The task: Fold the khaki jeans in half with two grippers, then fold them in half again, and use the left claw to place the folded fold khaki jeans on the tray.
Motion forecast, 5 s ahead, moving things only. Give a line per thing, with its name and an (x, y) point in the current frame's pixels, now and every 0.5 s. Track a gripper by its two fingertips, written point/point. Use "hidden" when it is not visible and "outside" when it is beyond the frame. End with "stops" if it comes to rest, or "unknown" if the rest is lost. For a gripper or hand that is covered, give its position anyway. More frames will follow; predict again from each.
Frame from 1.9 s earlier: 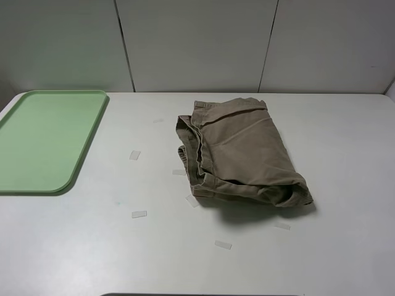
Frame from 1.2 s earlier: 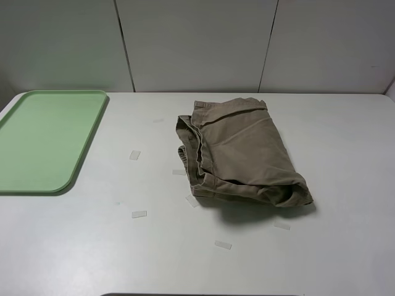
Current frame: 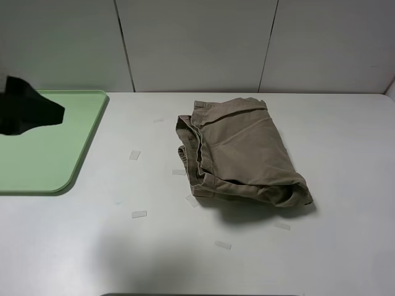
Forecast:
left gripper: (64, 115)/(17, 128) (122, 104)/(80, 118) (140, 115)/(101, 128) (143, 112)/(105, 127) (155, 125)/(118, 142) (181, 125)/(145, 145) (193, 127)/(167, 148) (203, 130)/(183, 151) (219, 135)/(199, 155) (219, 139)/(204, 154) (214, 144)/(207, 153)

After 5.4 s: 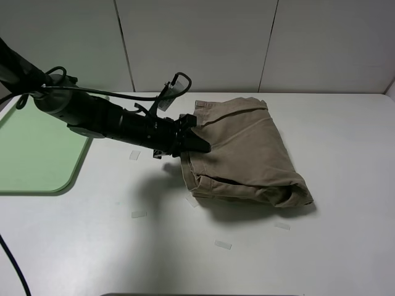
khaki jeans: (241, 154) (242, 154) (243, 153) (241, 151) (221, 152) (193, 147) (156, 140) (114, 123) (78, 114) (53, 112) (42, 111)
left gripper: (210, 148)/(209, 152) (214, 145)/(212, 150) (213, 146)/(212, 150) (212, 143)/(210, 146) (193, 137)/(191, 140) (168, 124)/(167, 126) (137, 111)/(136, 112) (98, 96)/(99, 96) (59, 87)/(60, 86) (27, 86)/(28, 85) (12, 87)/(14, 85)

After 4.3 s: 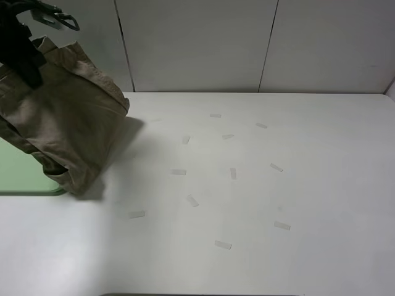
khaki jeans: (60, 112) (44, 112) (38, 110) (32, 108) (33, 116) (35, 125) (37, 133) stops
left gripper: (37, 86)/(39, 84) (14, 87)/(16, 86) (9, 86)/(11, 85) (4, 85)/(5, 83) outside outside outside outside outside outside outside

